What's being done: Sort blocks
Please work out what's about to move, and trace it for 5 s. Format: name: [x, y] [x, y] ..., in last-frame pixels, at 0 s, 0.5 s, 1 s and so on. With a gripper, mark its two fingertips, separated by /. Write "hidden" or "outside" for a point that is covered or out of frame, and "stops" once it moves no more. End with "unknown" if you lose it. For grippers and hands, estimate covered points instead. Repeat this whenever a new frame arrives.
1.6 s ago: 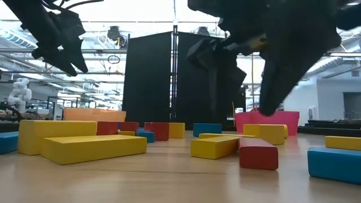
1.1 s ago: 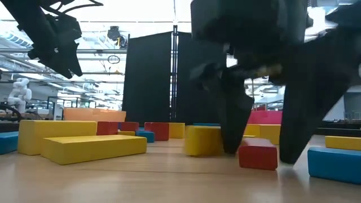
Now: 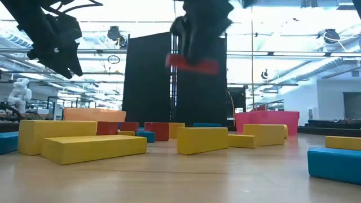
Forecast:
red block: [192, 64] [223, 82] [253, 99] hidden hidden hidden hidden hidden hidden hidden hidden
red block: [157, 131] [157, 131] [157, 131] [157, 131] [157, 131] [157, 131] [157, 131] [157, 131] [157, 131] [160, 131] [164, 106]
robot's right gripper: [188, 59]/[185, 61] [224, 68]/[225, 68] [249, 102]/[251, 102] [253, 111]/[257, 111] [238, 92]/[245, 98] [190, 31]/[191, 42] [165, 60]/[164, 71] [154, 84]/[154, 92] [150, 107]/[151, 112] [154, 129]/[156, 130] [161, 111]/[161, 111]

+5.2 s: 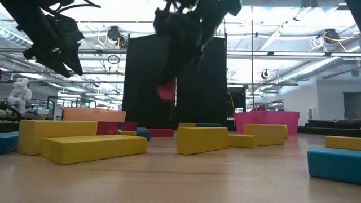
red block: [166, 90] [215, 82] [240, 102] hidden hidden hidden hidden hidden hidden hidden hidden
flat red block: [156, 133] [156, 133] [156, 133] [156, 133] [156, 133] [156, 133] [156, 133] [156, 133] [156, 133] [157, 133] [154, 118]
robot's right gripper: [162, 78]/[162, 78] [213, 73]/[213, 73] [238, 105]/[238, 105] [242, 108]/[242, 108] [235, 107]/[241, 108] [183, 58]/[185, 69] [155, 66]/[157, 74] [150, 100]/[151, 103] [155, 130]/[156, 128] [159, 134]/[159, 132] [164, 127]/[165, 127]

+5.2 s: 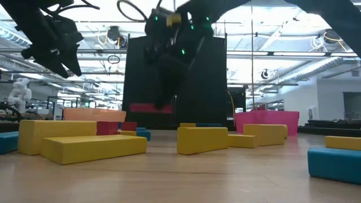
flat red block: [151, 108] [186, 109] [221, 109] [256, 110] hidden hidden hidden hidden hidden hidden hidden
robot's left gripper: [68, 78]/[80, 76] [68, 78]/[80, 76] [68, 78]/[81, 76] [68, 78]/[81, 76] [68, 78]/[81, 76] [68, 78]/[81, 76] [68, 78]/[81, 76] [68, 78]/[80, 76] [99, 67]/[101, 58] [124, 77]/[112, 75] [142, 94]/[122, 99]
robot's right gripper: [158, 104]/[159, 104] [212, 93]/[212, 94] [257, 98]/[259, 98] [255, 111]/[259, 111] [252, 108]/[261, 109] [185, 45]/[190, 59] [143, 69]/[154, 84] [126, 60]/[134, 73] [148, 36]/[153, 49] [234, 6]/[229, 18] outside/[242, 2]

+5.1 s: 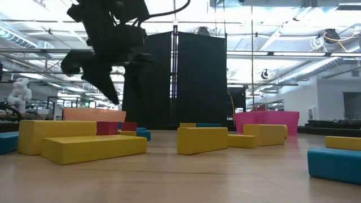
flat red block: [129, 129] [129, 129] [135, 123] [158, 75] hidden hidden hidden [312, 130] [313, 134] stops
robot's left gripper: [140, 100]/[117, 105] [146, 119]/[119, 127] [134, 126]/[125, 129] [168, 75]/[166, 77] outside outside outside outside [163, 13]/[163, 8] [160, 19]/[162, 14] [159, 21]/[161, 16]
robot's right gripper: outside/[243, 1] outside/[243, 2] outside/[243, 1] outside outside outside outside outside/[250, 3] [314, 78]/[328, 79] [321, 116]/[337, 113] [313, 114]/[331, 111]

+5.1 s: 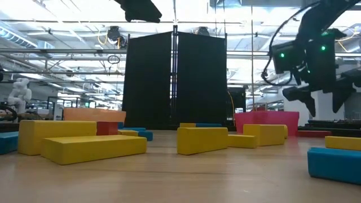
flat red block: [313, 134] [313, 134] [302, 134] [290, 135] [288, 135] [288, 135] [289, 135] [286, 125] [252, 76] [261, 96] hidden
rounded yellow block: [273, 132] [273, 132] hidden hidden [248, 132] stops
robot's left gripper: [159, 21]/[161, 16] [159, 21]/[161, 16] [159, 21]/[161, 16] [158, 23]/[160, 18] [157, 25]/[159, 19] [157, 25]/[159, 19] [157, 25]/[159, 19] [157, 25]/[159, 19] [155, 27]/[158, 21] [154, 31]/[156, 26] [155, 31]/[157, 26]
robot's right gripper: [316, 118]/[335, 114] [321, 131]/[342, 129] [299, 136]/[317, 137] [291, 134]/[305, 137] [268, 117]/[281, 125] [267, 126]/[279, 131] [281, 143]/[289, 144] [275, 124]/[279, 125] [249, 78]/[251, 78] [262, 99]/[265, 100] [263, 109]/[270, 109]

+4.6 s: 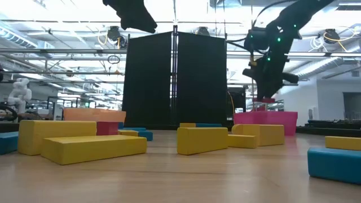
flat red block: hidden hidden hidden hidden hidden hidden hidden hidden [136, 76] [155, 24] hidden
robot's left gripper: [154, 32]/[156, 27] [155, 31]/[157, 26] [153, 18]/[154, 11] [104, 37]/[98, 30] [102, 90]/[88, 91] [112, 114]/[94, 118] [106, 136]/[87, 140] [103, 139]/[92, 141] [150, 78]/[149, 78] outside outside
robot's right gripper: [260, 102]/[263, 103] [261, 108]/[269, 109] [225, 58]/[230, 64] [210, 47]/[210, 55] [208, 48]/[209, 58] [225, 53]/[225, 62] [229, 54]/[230, 63] [230, 54]/[230, 63] [228, 45]/[228, 54] [194, 17]/[196, 26] outside

